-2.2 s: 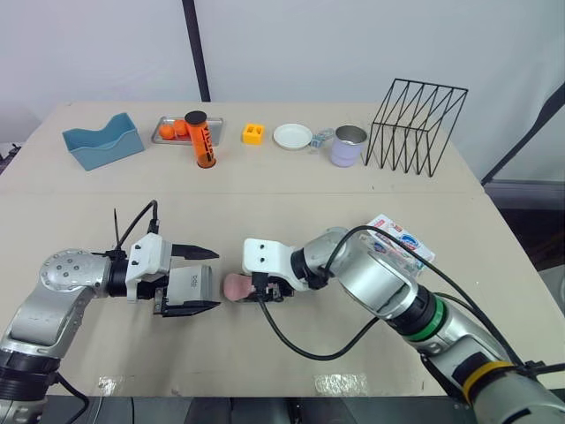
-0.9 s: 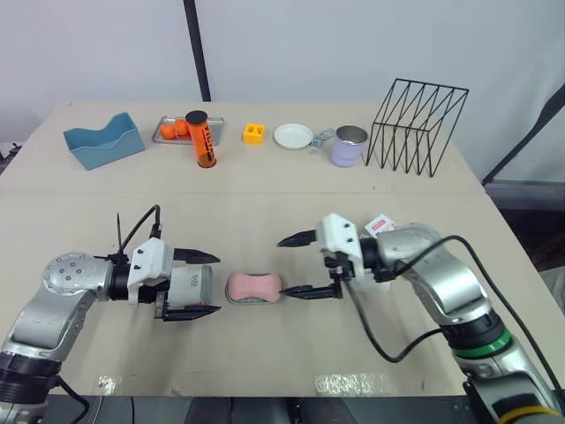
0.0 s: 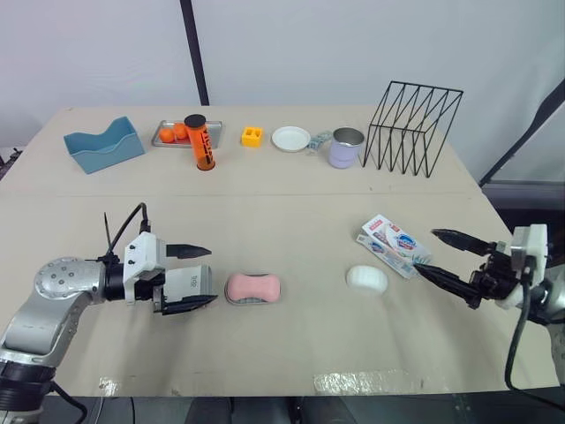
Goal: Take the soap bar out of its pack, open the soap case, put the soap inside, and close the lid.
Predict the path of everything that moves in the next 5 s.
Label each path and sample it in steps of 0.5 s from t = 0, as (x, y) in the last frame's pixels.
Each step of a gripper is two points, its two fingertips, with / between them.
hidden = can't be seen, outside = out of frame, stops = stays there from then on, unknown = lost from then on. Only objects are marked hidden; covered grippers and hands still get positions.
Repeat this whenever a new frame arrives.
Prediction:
left gripper: (212, 253)/(218, 296) (201, 245)/(208, 287) (187, 259)/(189, 302) (177, 265)/(176, 307) (180, 270)/(175, 311) (181, 274)/(176, 314) (182, 273)/(178, 312) (183, 271)/(179, 311) (183, 272)/(180, 309) (185, 273)/(181, 311) (188, 275)/(184, 314)
right gripper: (431, 231)/(412, 264) (428, 223)/(411, 257) (410, 228)/(399, 266) (397, 235)/(390, 275) (389, 243)/(388, 289) (385, 251)/(387, 300) (383, 255)/(386, 305) (382, 256)/(386, 306) (373, 257)/(377, 306) (329, 260)/(335, 310) (286, 260)/(288, 305)

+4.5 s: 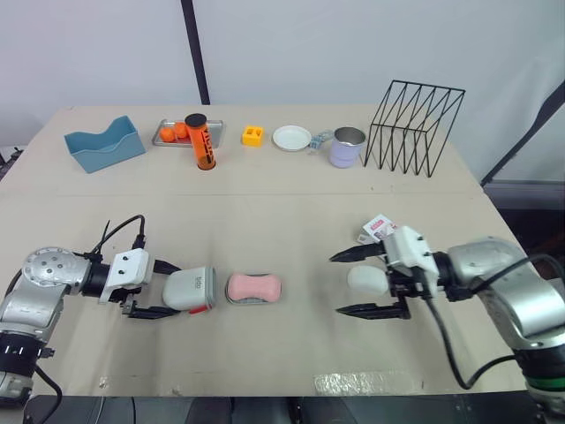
grey soap case with red tab: (189, 290) (192, 293) (194, 295) (194, 295) (194, 295) (195, 295) (196, 294) (199, 291) (205, 291) (212, 290) (218, 289)
left gripper: (185, 273)/(181, 311) (188, 275)/(184, 314) (189, 277)/(185, 316) (190, 277)/(186, 317) (190, 276)/(186, 316) (190, 277)/(186, 317) (191, 277)/(188, 316) (194, 275)/(191, 314) (200, 274)/(196, 312) (208, 273)/(204, 311) (215, 273)/(211, 310)
right gripper: (329, 260)/(335, 310) (286, 260)/(288, 305) (262, 262)/(262, 305) (257, 268)/(257, 310) (256, 271)/(255, 312) (255, 276)/(253, 308) (258, 277)/(257, 305) (263, 275)/(264, 304) (265, 273)/(266, 303) (261, 273)/(261, 302) (256, 274)/(256, 303)

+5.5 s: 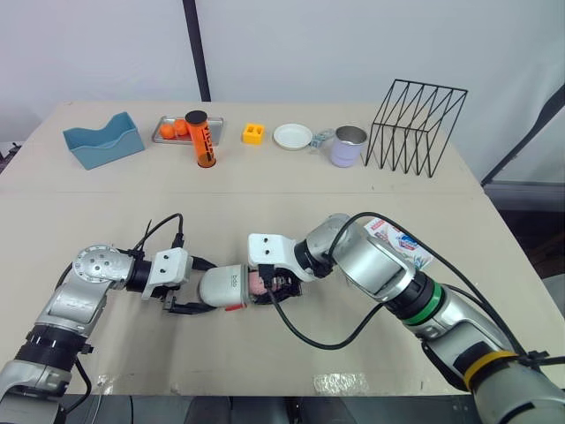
pink soap bar: (249, 284) (238, 284) (235, 283) (236, 282) (239, 280) (242, 277) (246, 273) (254, 267) (260, 265) stops
grey inner soap tray: (247, 287) (239, 286) (237, 285) (238, 284) (240, 281) (244, 278) (247, 274) (254, 269) (262, 266) stops
grey soap case with red tab: (224, 287) (226, 286) (228, 285) (230, 284) (232, 281) (236, 277) (239, 274) (246, 269) (254, 267) stops
left gripper: (221, 270)/(217, 307) (223, 268)/(219, 306) (224, 267)/(221, 304) (225, 266)/(222, 303) (228, 264)/(225, 301) (230, 260)/(229, 298) (233, 257)/(232, 295) (240, 252)/(241, 291) (247, 250)/(249, 289) stops
right gripper: (252, 273)/(252, 303) (266, 264)/(268, 302) (270, 267)/(271, 297) (266, 278)/(267, 289) (270, 280)/(268, 287) (279, 278)/(273, 287) (287, 276)/(279, 288) (279, 276)/(270, 281) (262, 278)/(254, 275) (256, 279)/(248, 274) (257, 276)/(251, 273)

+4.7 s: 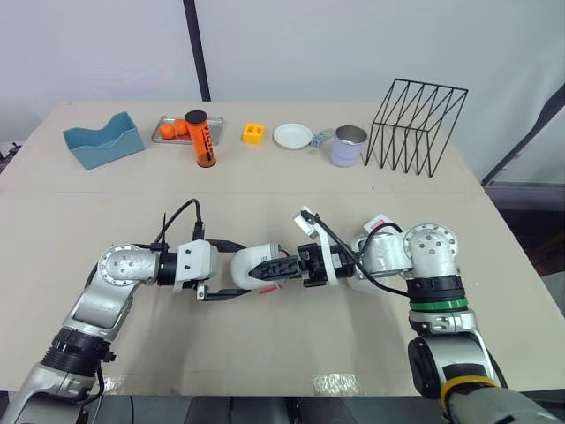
pink soap bar: (261, 265) (262, 263) (262, 261) (263, 262) (279, 255) (291, 248) stops
grey inner soap tray: (264, 267) (264, 265) (264, 263) (265, 263) (281, 257) (291, 249) stops
grey soap case with red tab: (256, 268) (256, 266) (256, 264) (257, 264) (272, 258) (285, 250) (291, 247) stops
left gripper: (250, 249)/(252, 290) (250, 248)/(251, 288) (249, 246)/(251, 286) (249, 246)/(251, 287) (243, 236)/(247, 276) (249, 226)/(258, 263) (270, 223)/(280, 261) (285, 228)/(296, 265) (289, 230)/(298, 264) (291, 232)/(298, 262) (291, 235)/(296, 258)
right gripper: (256, 278)/(248, 274) (258, 275)/(252, 272) (259, 274)/(255, 271) (261, 275)/(256, 273) (279, 262)/(274, 271) (293, 242)/(291, 265) (296, 233)/(298, 260) (294, 235)/(296, 262) stops

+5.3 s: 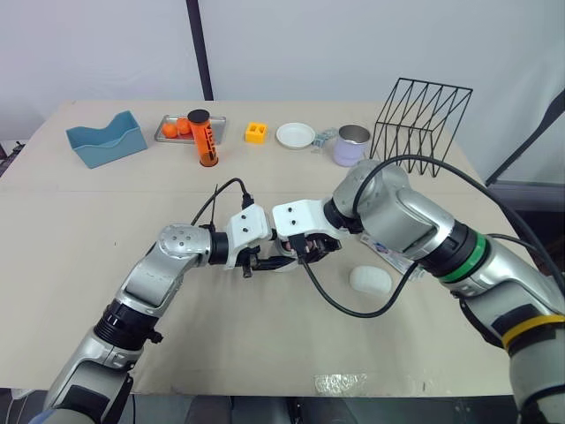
pink soap bar: (290, 248) (292, 251) (275, 247) (267, 246) (265, 281) (266, 281) (267, 282) (268, 282) (273, 286) (277, 289) (280, 291)
grey inner soap tray: (290, 247) (292, 249) (275, 246) (266, 244) (264, 279) (265, 279) (266, 280) (268, 281) (272, 284) (276, 287) (279, 289)
grey soap case with red tab: (290, 250) (291, 253) (273, 251) (266, 249) (263, 284) (264, 285) (265, 285) (267, 286) (271, 289) (275, 292) (278, 294)
left gripper: (291, 235)/(296, 259) (292, 237)/(297, 261) (271, 233)/(275, 258) (260, 232)/(268, 255) (257, 264)/(263, 294) (258, 264)/(264, 294) (259, 265)/(264, 295) (261, 266)/(266, 296) (266, 268)/(270, 299) (270, 271)/(275, 302) (273, 273)/(277, 304)
right gripper: (293, 236)/(295, 263) (294, 229)/(299, 269) (317, 236)/(323, 276) (332, 233)/(337, 276) (343, 244)/(346, 290) (377, 247)/(375, 290) (411, 251)/(405, 290) (434, 254)/(424, 290) (411, 257)/(402, 294) (387, 260)/(381, 297) (373, 262)/(368, 299)

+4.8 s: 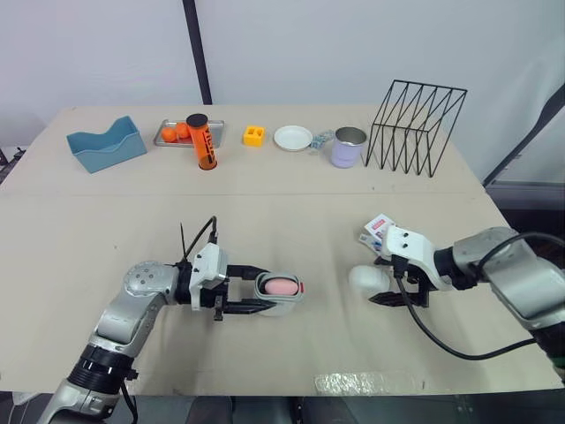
grey soap case with red tab: (278, 294) (279, 294) (279, 294) (280, 294) (280, 294) (280, 294) (281, 293) (285, 286) (286, 281) (286, 277) (285, 276)
white soap case lid: (368, 279) (368, 279) (368, 279) (368, 279) (368, 279) (366, 279) (362, 277) (328, 247) (306, 256) (288, 266) (287, 265)
left gripper: (273, 273)/(277, 304) (273, 273)/(278, 304) (274, 273)/(279, 304) (275, 273)/(279, 304) (275, 273)/(280, 304) (276, 273)/(280, 304) (276, 272)/(281, 303) (280, 265)/(285, 295) (280, 262)/(287, 290) (281, 259)/(289, 286) (280, 258)/(288, 284)
right gripper: (373, 262)/(368, 299) (373, 261)/(368, 298) (373, 259)/(369, 297) (372, 259)/(369, 297) (368, 261)/(367, 296) (363, 264)/(363, 292) (358, 262)/(359, 288) (324, 233)/(329, 261) (301, 240)/(308, 269) (284, 247)/(291, 278) (282, 247)/(288, 277)

